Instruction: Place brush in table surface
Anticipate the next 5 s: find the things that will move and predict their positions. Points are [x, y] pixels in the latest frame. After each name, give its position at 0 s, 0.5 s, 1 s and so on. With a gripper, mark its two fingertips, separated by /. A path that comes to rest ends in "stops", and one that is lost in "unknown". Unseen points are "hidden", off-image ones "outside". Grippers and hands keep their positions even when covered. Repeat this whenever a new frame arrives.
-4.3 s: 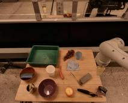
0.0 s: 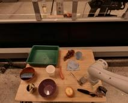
black-handled brush: [92, 92] [92, 92] [92, 92] [92, 92] [92, 92] [92, 92] [92, 92] [92, 92] [91, 89] [90, 87] [91, 84]
robot's right gripper: [93, 89]/[85, 76] [93, 89]/[84, 78] [93, 90]/[83, 79] [93, 91]/[83, 79] [96, 93]/[87, 79] [97, 97]/[90, 82] [95, 98]/[89, 83] [92, 95]/[89, 86] [92, 92]/[90, 89] [91, 87]/[91, 86] [93, 83]/[92, 82]

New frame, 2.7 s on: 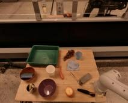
black-handled brush: [92, 92] [92, 92] [92, 92] [90, 88] [91, 86] [91, 84] [91, 81] [92, 81] [91, 80] [90, 80] [94, 85]
robot's right gripper: [97, 98]/[90, 82] [94, 98]/[89, 84] [92, 93]/[90, 87] [91, 91]/[90, 88] [92, 85]/[91, 84] [94, 83]/[93, 80] [95, 85]/[92, 80] [95, 85]/[93, 80] [93, 82]/[92, 81] [92, 82]/[92, 81] [96, 87]/[95, 86]

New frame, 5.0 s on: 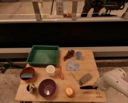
black-handled brush: [94, 85] [94, 89] [90, 91] [87, 91] stops
robot's right gripper: [96, 87]/[95, 86] [96, 92]/[94, 88] [96, 98]/[87, 86] [94, 98]/[84, 84] [94, 95]/[84, 81] stops

